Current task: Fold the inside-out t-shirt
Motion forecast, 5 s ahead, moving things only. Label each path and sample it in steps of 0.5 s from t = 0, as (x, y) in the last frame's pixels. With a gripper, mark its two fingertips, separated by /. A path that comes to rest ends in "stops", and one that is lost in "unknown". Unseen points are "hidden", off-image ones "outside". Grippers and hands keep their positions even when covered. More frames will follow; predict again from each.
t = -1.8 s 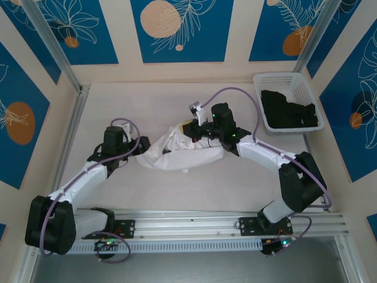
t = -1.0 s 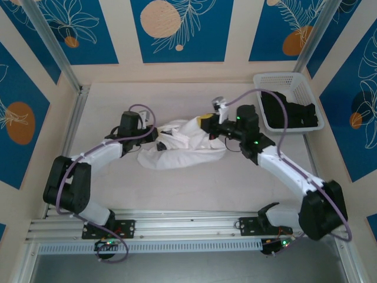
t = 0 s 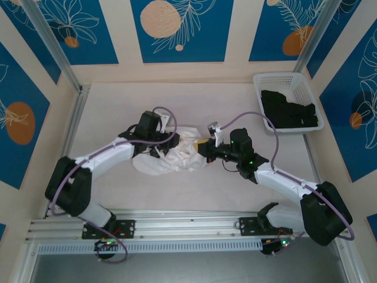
white t-shirt: (171, 151) (174, 150) (172, 149) (172, 151) (174, 151) (176, 152) (174, 155) (169, 162) (170, 163) (173, 160) (179, 160)
robot's left gripper: (165, 135)/(177, 138) (168, 124)/(168, 124) (154, 118)/(154, 118) (152, 118)/(152, 118) (144, 140)/(156, 140) (177, 158)/(184, 160) (163, 131)/(163, 131) (159, 141)/(159, 141) (160, 144)/(160, 144) (156, 151)/(156, 151) (145, 163)/(146, 163)
robot's right gripper: (195, 144)/(195, 144) (200, 139)/(200, 138) (205, 150)/(206, 150) (209, 153)/(209, 153) (203, 141)/(203, 141) (206, 139)/(207, 139) (212, 146)/(212, 146) (201, 160)/(208, 155) (173, 152)/(178, 147) (193, 127)/(193, 127) (199, 142)/(199, 142)

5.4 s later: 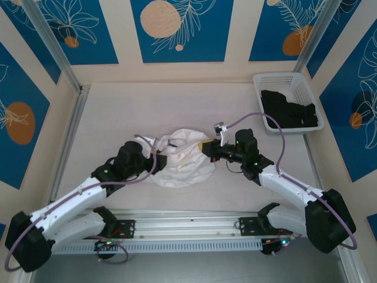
white t-shirt: (179, 160) (177, 159) (176, 161) (175, 161) (176, 158) (191, 142) (198, 140) (198, 146) (199, 148) stops
robot's left gripper: (156, 153)/(165, 157) (169, 152)/(169, 152) (157, 137)/(157, 137) (164, 142)/(164, 142) (154, 137)/(154, 137) (197, 104)/(197, 104) (164, 102)/(164, 102) (154, 135)/(161, 138) (159, 129)/(164, 131) (167, 133)/(167, 133) (167, 135)/(168, 135)
robot's right gripper: (199, 144)/(199, 144) (206, 140)/(206, 140) (210, 152)/(213, 151) (184, 155)/(191, 146) (183, 139)/(184, 139) (222, 84)/(222, 83) (191, 85)/(191, 84) (163, 115)/(163, 115) (161, 123)/(161, 122) (179, 126)/(187, 121) (172, 146)/(180, 138)

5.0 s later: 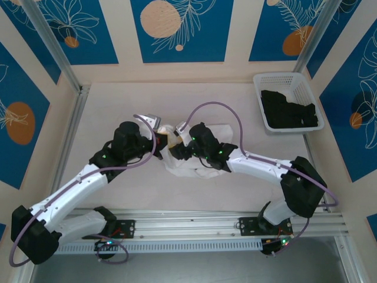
robot's left gripper: (167, 135)/(168, 135) (161, 132)/(161, 132) (153, 131)/(159, 132) (159, 142)/(166, 145) (174, 146)/(176, 147) (176, 143)/(176, 143) (175, 143)/(175, 143) (174, 143)/(174, 144) (169, 142)/(171, 143) (165, 146)/(171, 149) (170, 140)/(176, 143)
robot's right gripper: (172, 146)/(180, 139) (181, 141)/(181, 141) (177, 142)/(177, 142) (177, 141)/(178, 141) (177, 141)/(178, 140) (186, 139)/(190, 137) (182, 152)/(188, 146) (179, 149)/(180, 147) (180, 148)/(180, 147) (182, 139)/(182, 139) (177, 137)/(177, 137)

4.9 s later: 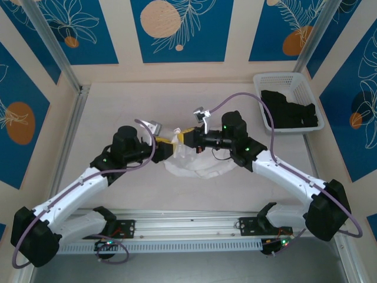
robot's left gripper: (169, 142)/(175, 145) (175, 141)/(175, 141) (173, 139)/(173, 139) (171, 141)/(171, 141) (157, 142)/(161, 142) (157, 147)/(163, 148) (173, 159)/(178, 164) (174, 150)/(180, 155) (175, 144)/(182, 147) (182, 145)/(186, 148) (179, 144)/(179, 144)
robot's right gripper: (178, 136)/(178, 135) (178, 136)/(179, 136) (182, 150)/(190, 146) (186, 146)/(187, 146) (185, 142)/(185, 141) (185, 142)/(185, 142) (184, 140)/(185, 140) stops

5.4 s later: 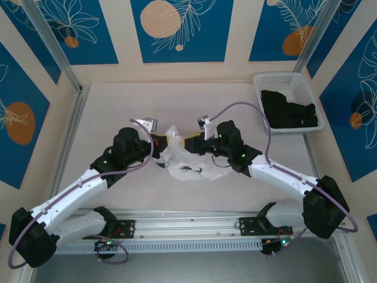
robot's left gripper: (168, 137)/(168, 137) (179, 136)/(179, 136) (174, 138)/(177, 139) (165, 153)/(174, 155) (174, 158)/(181, 158) (174, 155)/(182, 156) (177, 156)/(182, 157) (178, 156)/(183, 156) (177, 154)/(182, 155) (180, 150)/(180, 150) (181, 155)/(181, 155)
robot's right gripper: (183, 140)/(187, 138) (174, 152)/(180, 146) (186, 147)/(187, 147) (198, 165)/(198, 165) (199, 169)/(199, 169) (203, 166)/(210, 163) (200, 165)/(208, 162) (197, 163)/(205, 160) (198, 158)/(199, 158) (206, 152)/(207, 152) (212, 166)/(220, 164)

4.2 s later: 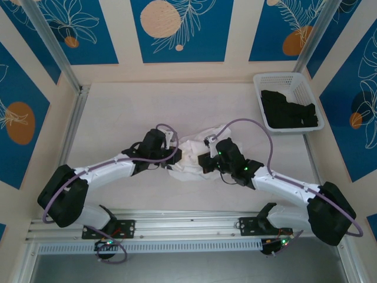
robot's left gripper: (180, 154)/(181, 154) (179, 150)/(179, 150) (182, 156)/(182, 156) (182, 156)/(182, 156) (170, 150)/(170, 150) (164, 149)/(171, 153) (185, 153)/(191, 159) (188, 151)/(191, 154) (192, 153)/(192, 153) (197, 160)/(197, 160) (202, 176)/(205, 181)
robot's right gripper: (199, 157)/(199, 156) (215, 159)/(215, 159) (202, 167)/(212, 162) (193, 159)/(198, 155) (192, 147)/(192, 147) (190, 146)/(190, 146) (191, 141)/(192, 141) (193, 140)/(193, 140) (192, 139)/(193, 139) (191, 139)/(192, 139) (197, 140)/(197, 140)

